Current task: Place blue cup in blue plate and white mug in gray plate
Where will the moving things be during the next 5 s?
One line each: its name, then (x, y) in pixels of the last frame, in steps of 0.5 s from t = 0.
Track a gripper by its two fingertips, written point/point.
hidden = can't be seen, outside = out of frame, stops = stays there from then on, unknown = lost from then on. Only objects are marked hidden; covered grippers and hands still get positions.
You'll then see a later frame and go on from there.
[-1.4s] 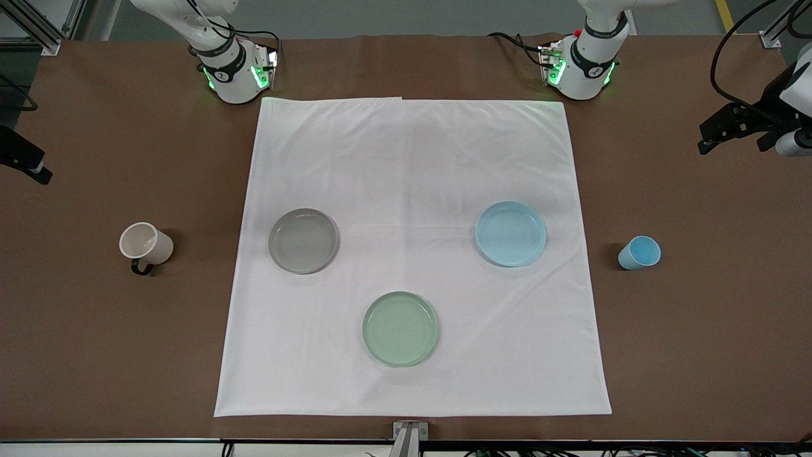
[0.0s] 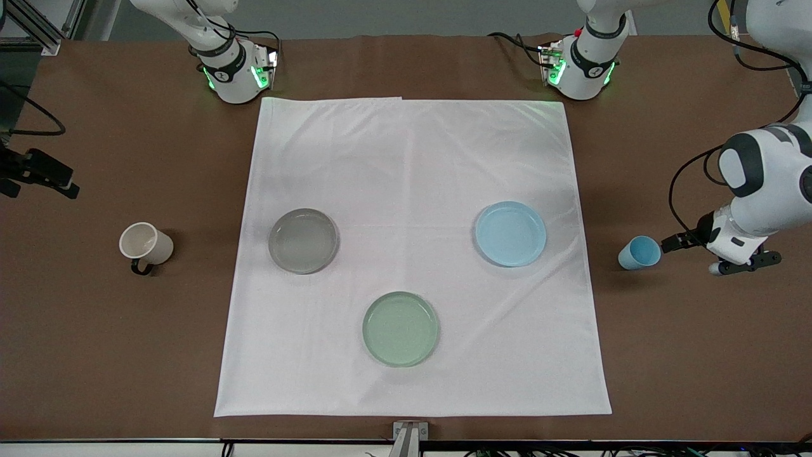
blue cup: (639, 253) (639, 253) (625, 260) (553, 241) (525, 233) (514, 235) stops
white mug with black handle: (146, 246) (146, 246) (146, 246) (146, 246) (146, 246) (146, 246) (142, 248) (143, 244) (176, 229) (246, 229) (293, 230)
robot's left gripper: (664, 250)/(695, 243) (645, 249)/(662, 246) (645, 257)/(646, 257) (564, 239)/(565, 238) (526, 230)/(537, 226) (562, 257)/(596, 243) (686, 268)/(727, 253) (702, 206)/(756, 197) (689, 153)/(742, 147) (699, 160)/(754, 156) (693, 178)/(746, 174)
robot's right gripper: (21, 193)/(75, 194) (83, 245)/(125, 247) (107, 272)/(143, 275) (120, 270)/(153, 273) (126, 266)/(148, 267) (129, 265)/(145, 266) (134, 265)/(141, 265) (120, 267)/(127, 267) (181, 249)/(189, 250) (260, 248)/(267, 249) (288, 251)/(295, 252)

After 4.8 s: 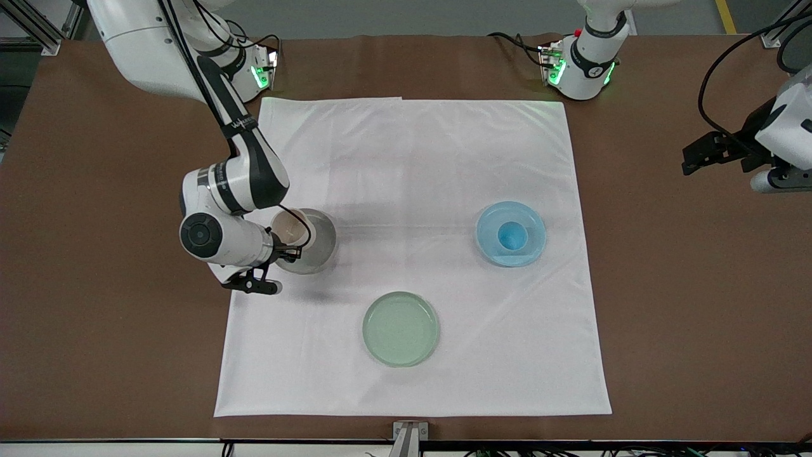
robot's left gripper: (687, 170)/(740, 168) (696, 185)/(749, 182) (698, 184)/(752, 182) (696, 172)/(750, 169) (689, 160)/(742, 158) stops
robot's right gripper: (285, 251)/(292, 252) (291, 250)/(298, 251) (294, 250)/(301, 251) (294, 254)/(300, 255) (283, 252)/(308, 254) (228, 219)/(267, 224) (127, 201)/(168, 203) (79, 206)/(125, 208) (44, 206)/(95, 208) (33, 206)/(86, 208) (36, 206)/(89, 207)

